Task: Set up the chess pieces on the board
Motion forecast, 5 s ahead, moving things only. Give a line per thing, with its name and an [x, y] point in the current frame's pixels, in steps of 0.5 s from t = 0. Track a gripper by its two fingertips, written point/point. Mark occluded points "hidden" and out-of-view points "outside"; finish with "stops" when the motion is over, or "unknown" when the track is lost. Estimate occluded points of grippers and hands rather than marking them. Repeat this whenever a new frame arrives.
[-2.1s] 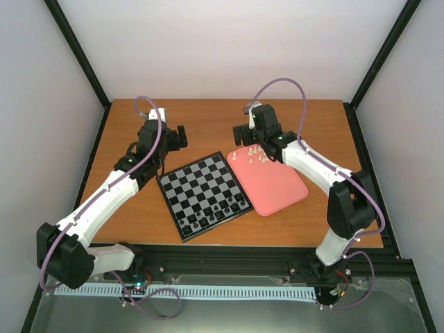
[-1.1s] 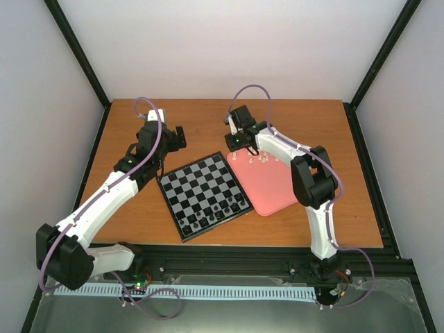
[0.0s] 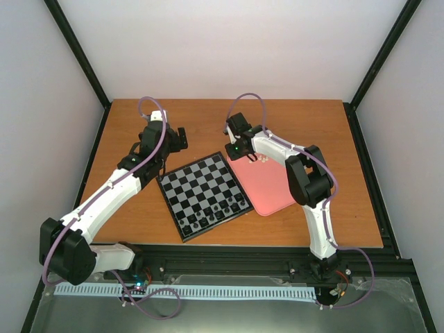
robot's left gripper: [156, 132]/[183, 130] [156, 132]/[183, 130] [154, 132]/[181, 129] [125, 131]/[154, 123] [115, 134]/[145, 124] [115, 136]/[145, 126] stops
robot's right gripper: [231, 154]/[237, 152] [233, 155]/[235, 155] [231, 152]/[233, 152] [199, 153]/[201, 152] [186, 163]/[188, 162] [187, 169]/[189, 167] [186, 169]/[188, 167] [185, 169]/[187, 168] [184, 169]/[187, 166] [184, 171]/[188, 167] [186, 179]/[194, 169]

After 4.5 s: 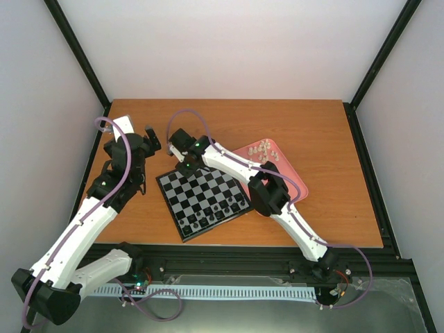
robot's left gripper: [118, 137]/[148, 127] [119, 137]/[148, 127] [119, 137]/[148, 127] [123, 137]/[152, 128] [128, 138]/[157, 130] [127, 138]/[156, 130] [127, 138]/[156, 130] [127, 138]/[156, 130] [127, 138]/[156, 130] stops
robot's right gripper: [184, 172]/[188, 167] [186, 179]/[195, 169] [195, 158]/[207, 148] [242, 139]/[255, 134] [245, 147]/[254, 143] [247, 150]/[255, 147] [248, 150]/[252, 149] [248, 150]/[250, 149] [218, 146]/[220, 144] [196, 160]/[198, 159] [192, 164]/[194, 163]

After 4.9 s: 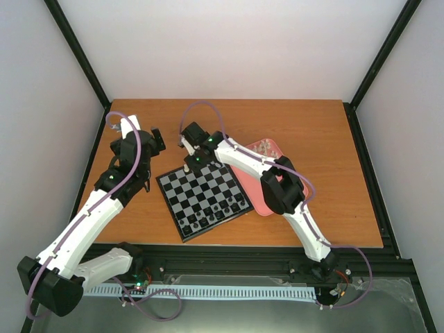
robot's right gripper: [193, 165]/[195, 163] [192, 166]/[194, 164] [191, 167]/[196, 162] [194, 169]/[201, 163] [211, 151]/[220, 144] [238, 145]/[248, 140] [248, 144]/[257, 141] [249, 146]/[257, 143] [252, 147]/[256, 145] [254, 146]/[256, 146] [237, 143]/[238, 143]

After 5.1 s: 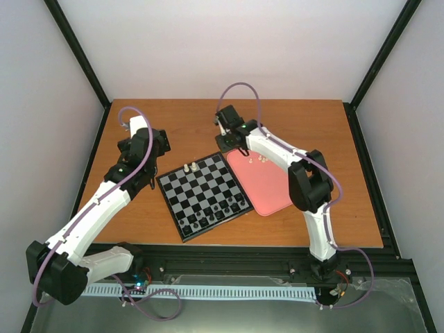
robot's right gripper: [225, 142]/[226, 142] [205, 153]/[206, 152] [201, 159]/[202, 158] [200, 161]/[201, 160] [199, 161]/[201, 159] [197, 165]/[203, 160] [197, 156]/[205, 150] [236, 148]/[245, 144] [253, 145]/[262, 142] [257, 146]/[264, 144] [256, 147]/[262, 146]

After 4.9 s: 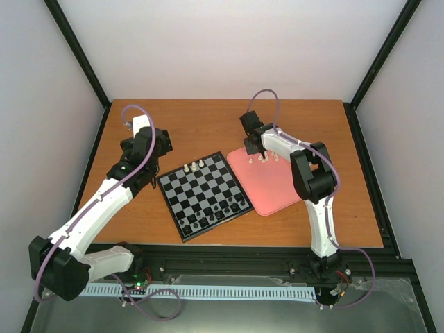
robot's right gripper: [256, 147]/[262, 145] [257, 145]/[260, 144] [257, 146]/[260, 145] [256, 144]/[258, 143] [227, 141]/[229, 141] [211, 152]/[213, 151] [205, 156]/[207, 155] [206, 159]/[208, 158] [204, 161]/[210, 157] [211, 146]/[219, 141] [228, 143]/[237, 140]

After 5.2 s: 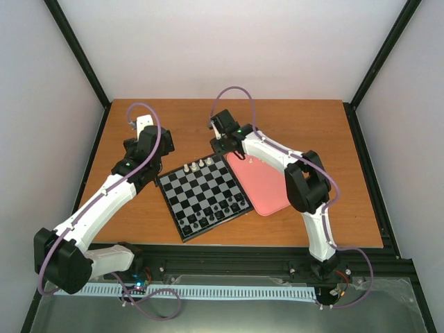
robot's left gripper: [135, 139]/[163, 133] [135, 139]/[163, 133] [135, 139]/[163, 133] [135, 139]/[163, 133] [134, 139]/[163, 132] [134, 139]/[163, 132] [134, 139]/[163, 132] [132, 138]/[161, 131] [123, 136]/[152, 127] stops
robot's right gripper: [216, 147]/[224, 143] [209, 157]/[216, 153] [208, 157]/[215, 152] [203, 157]/[210, 152] [204, 157]/[210, 153] [203, 159]/[209, 155] [206, 160]/[207, 159] [205, 154]/[207, 154] [181, 154]/[182, 153] [175, 170]/[176, 169] [173, 170]/[174, 169]

